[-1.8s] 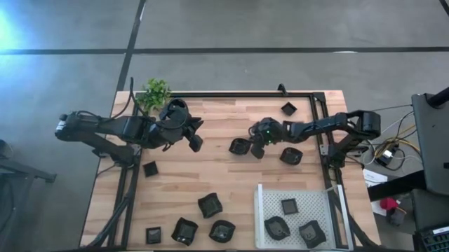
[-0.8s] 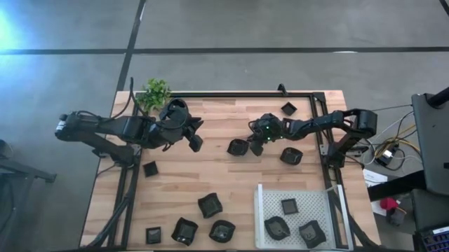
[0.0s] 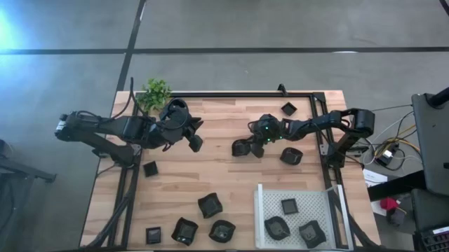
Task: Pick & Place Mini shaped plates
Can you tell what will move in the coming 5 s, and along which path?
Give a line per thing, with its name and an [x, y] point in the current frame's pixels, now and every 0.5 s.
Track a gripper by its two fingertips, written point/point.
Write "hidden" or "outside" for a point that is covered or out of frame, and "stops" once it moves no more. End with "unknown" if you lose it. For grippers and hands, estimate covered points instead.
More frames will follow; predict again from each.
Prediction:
black rounded mini dish: [241, 147] [242, 147] [242, 147] [243, 146] [243, 146] [242, 146] [243, 146] [244, 144] [244, 141] [263, 143] [278, 154]
robot's right gripper: [246, 142]/[247, 140] [247, 140]/[247, 138] [246, 139]/[247, 137] [248, 137]/[248, 136] [249, 139]/[250, 138] [250, 141]/[250, 139] [251, 143]/[252, 141] [251, 142]/[251, 142] [253, 136]/[253, 136] [274, 138]/[274, 138] [292, 151]/[292, 151]

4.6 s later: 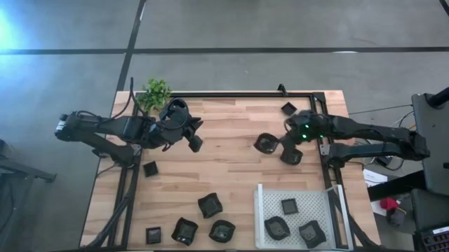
black rounded mini dish: [267, 143] [281, 156] [289, 183] [283, 198] [278, 213] [277, 221] [278, 227] stops
robot's left gripper: [201, 119]/[203, 121] [201, 119]/[203, 121] [202, 120]/[203, 123] [202, 122]/[204, 124] [206, 134]/[207, 137] stops
robot's right gripper: [277, 141]/[277, 141] [294, 153]/[294, 153] [301, 177]/[301, 177] [301, 199]/[301, 199] [292, 211]/[292, 211] [289, 221]/[289, 221] [289, 226]/[289, 226] [291, 224]/[291, 224] [291, 224]/[291, 224] [289, 226]/[292, 225] [291, 210]/[293, 209]

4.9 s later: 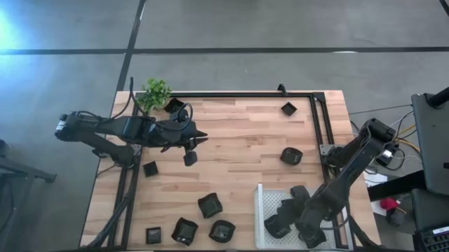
robot's left gripper: [207, 135]/[208, 138] [206, 143]/[206, 146] [195, 155]/[196, 157] [169, 161]/[172, 162] [160, 166]/[162, 166] [155, 166]/[158, 166] stops
robot's right gripper: [290, 217]/[293, 216] [287, 185]/[290, 184] [284, 164]/[286, 163] [285, 158]/[287, 157] stops

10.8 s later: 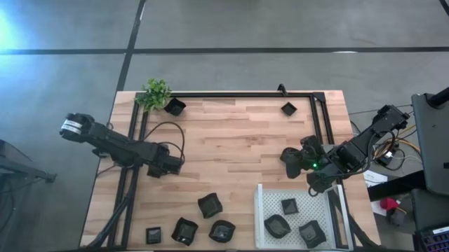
small black square dish: [155, 170] [154, 170] [153, 169] [161, 167] [184, 158] hidden hidden hidden hidden hidden hidden
robot's left gripper: [160, 167]/[163, 168] [160, 169]/[162, 169] [158, 169]/[160, 170] [163, 168]/[163, 168] [185, 154]/[185, 154] [220, 145]/[220, 145] [228, 148]/[228, 148] [231, 150]/[231, 150] [229, 154]/[229, 154] stops

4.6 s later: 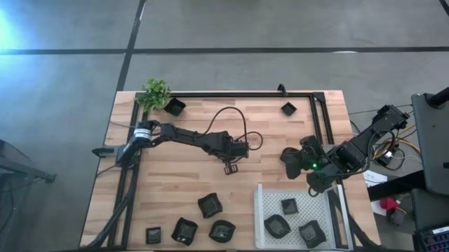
robot's left gripper: [229, 154]/[229, 155] [229, 155]/[229, 156] [229, 154]/[230, 156] [230, 146]/[231, 148] [216, 130]/[218, 133] [203, 127]/[205, 129] [197, 129]/[199, 132] [195, 128]/[198, 131] stops
robot's right gripper: [283, 155]/[285, 154] [283, 155]/[285, 154] [283, 155]/[285, 154] [283, 155]/[285, 154] [276, 150]/[278, 149] [259, 144]/[260, 143] [244, 148]/[245, 147] [238, 145]/[240, 144] [238, 146]/[240, 146] [233, 146]/[238, 145] [231, 147]/[236, 147]

